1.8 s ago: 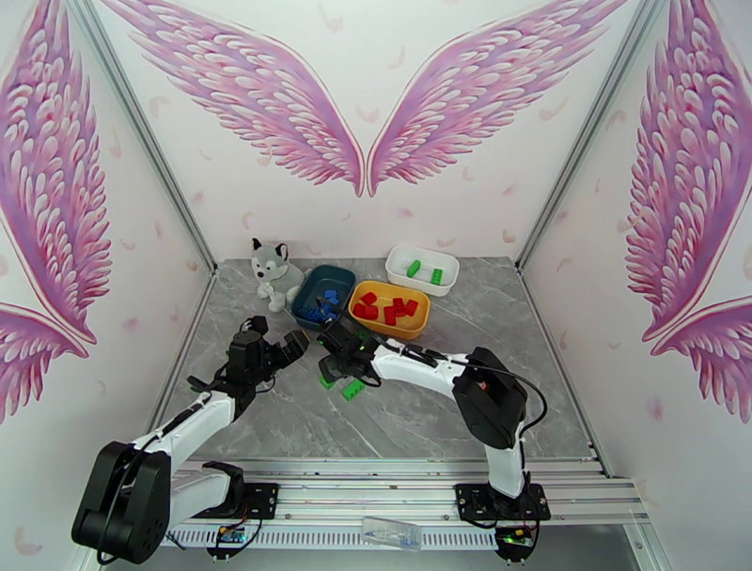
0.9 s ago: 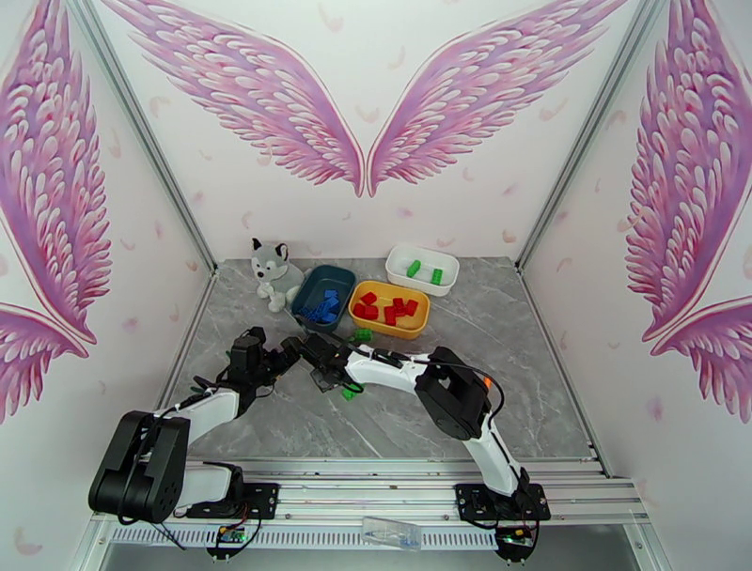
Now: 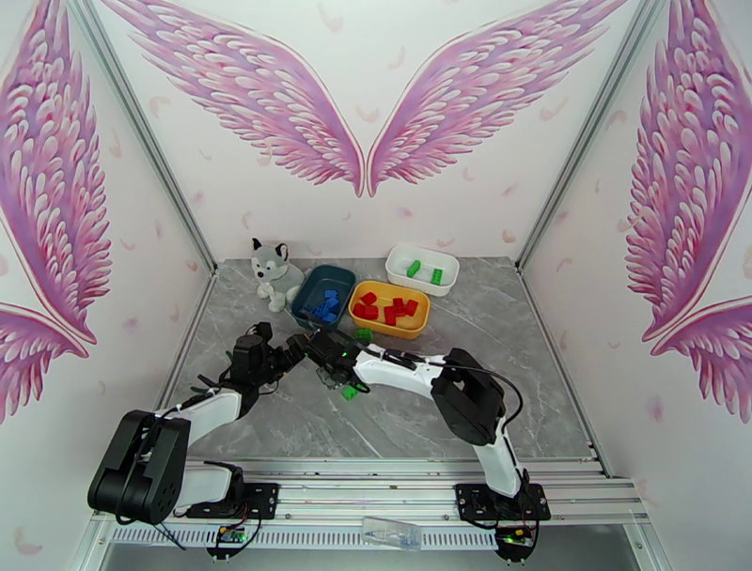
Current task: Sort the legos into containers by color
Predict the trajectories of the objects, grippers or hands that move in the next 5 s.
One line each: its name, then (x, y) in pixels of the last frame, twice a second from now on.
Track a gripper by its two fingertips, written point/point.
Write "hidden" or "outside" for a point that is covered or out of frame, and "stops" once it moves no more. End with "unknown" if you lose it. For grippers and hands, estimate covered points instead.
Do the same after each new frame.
green lego brick: (333, 378) hidden hidden hidden hidden (428, 280) (428, 280) (428, 280) (428, 280) hidden hidden
left gripper: (307, 338)/(268, 334) (353, 341)/(316, 327) (370, 324)/(335, 305) (368, 324)/(333, 305) (354, 330)/(320, 313) (323, 318)/(284, 308) (322, 318)/(282, 309) (318, 317)/(278, 309) (324, 318)/(285, 309) (345, 324)/(308, 310) (365, 329)/(331, 311)
right gripper: (328, 385)/(337, 375) (380, 320)/(390, 310) (398, 273)/(410, 267) (402, 269)/(423, 264) (376, 285)/(405, 280) (372, 385)/(390, 365) (345, 415)/(363, 390) (337, 404)/(358, 384) (342, 380)/(363, 364) (367, 336)/(383, 324) (391, 291)/(403, 283)

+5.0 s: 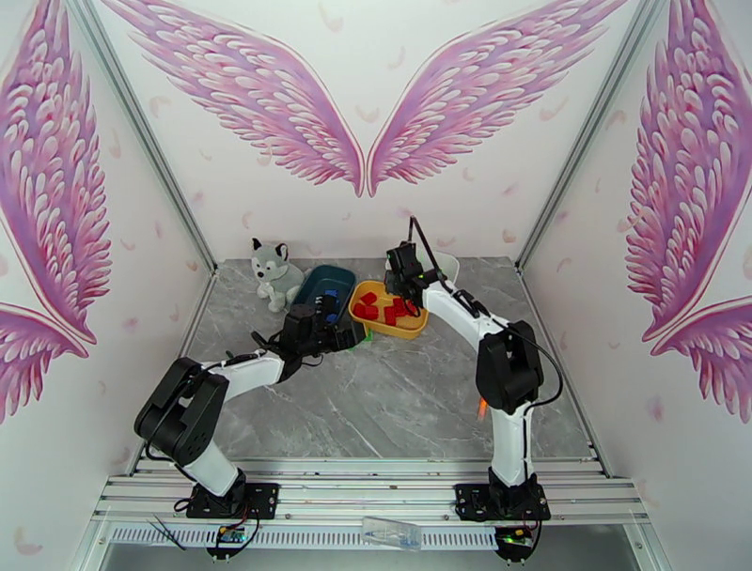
left gripper: (365, 329)/(331, 311) (356, 327)/(322, 309) (350, 328)/(315, 311) (330, 324)/(293, 313) (317, 321)/(279, 313) (317, 320)/(279, 312) (318, 319)/(281, 311) (318, 318)/(281, 311) (320, 319)/(282, 312) (332, 324)/(294, 314) (359, 335)/(325, 318)
right gripper: (391, 291)/(403, 283) (408, 268)/(422, 263) (401, 258)/(430, 261) (378, 304)/(404, 296) (361, 351)/(382, 332) (341, 356)/(361, 337) (333, 350)/(355, 335) (337, 351)/(354, 338) (345, 353)/(356, 341) (364, 328)/(375, 318) (400, 271)/(412, 265)

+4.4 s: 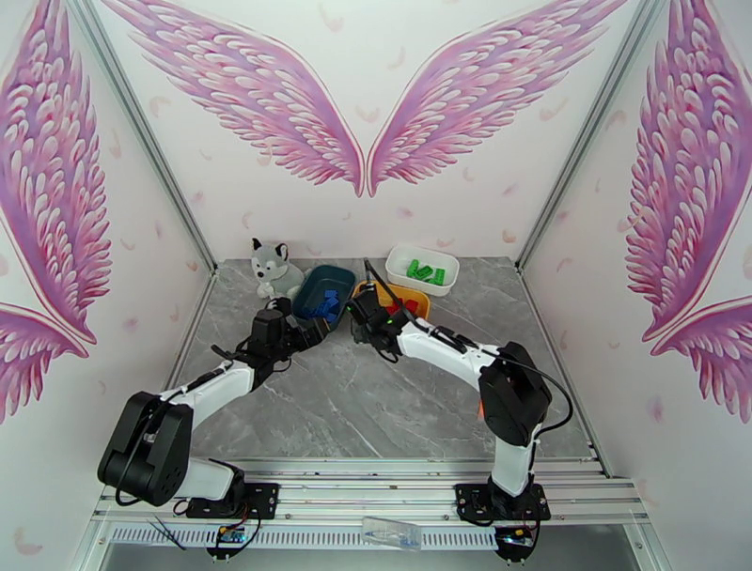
left gripper: (327, 322)/(288, 314) (354, 333)/(318, 317) (355, 331)/(320, 315) (342, 325)/(306, 312) (327, 320)/(289, 310) (323, 320)/(283, 310) (324, 320)/(285, 310) (326, 320)/(287, 311) (331, 322)/(293, 312) (338, 325)/(300, 314) (345, 328)/(308, 315)
right gripper: (357, 340)/(368, 329) (392, 282)/(405, 276) (412, 271)/(432, 267) (392, 302)/(416, 293) (351, 348)/(373, 331) (337, 365)/(356, 344) (340, 358)/(359, 338) (347, 347)/(365, 333) (361, 327)/(377, 316) (380, 300)/(395, 292) (398, 273)/(413, 268)

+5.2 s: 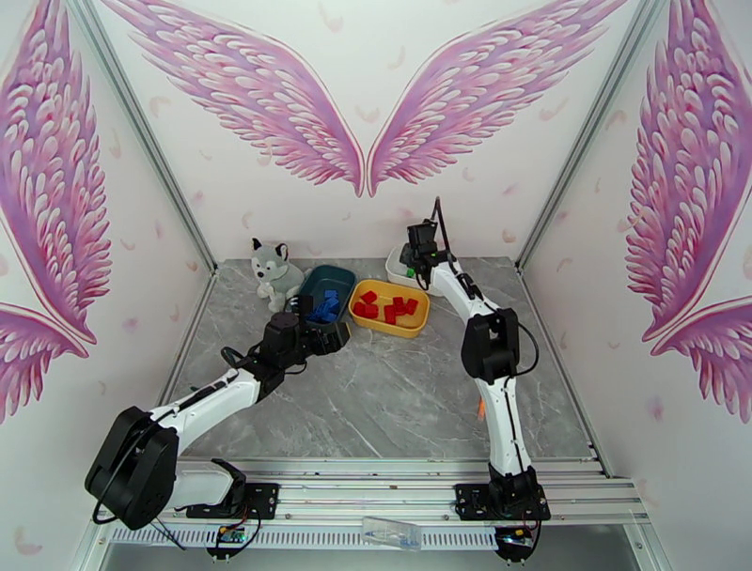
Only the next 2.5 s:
left gripper: (348, 329)/(311, 316) (340, 325)/(303, 318) (314, 321)/(275, 324) (270, 321)/(225, 328) (266, 323)/(221, 330) (261, 324)/(217, 332)
right gripper: (405, 262)/(421, 258) (413, 264)/(441, 262) (428, 289)/(462, 285) (459, 314)/(499, 319) (456, 320)/(498, 325) (453, 325)/(497, 330)

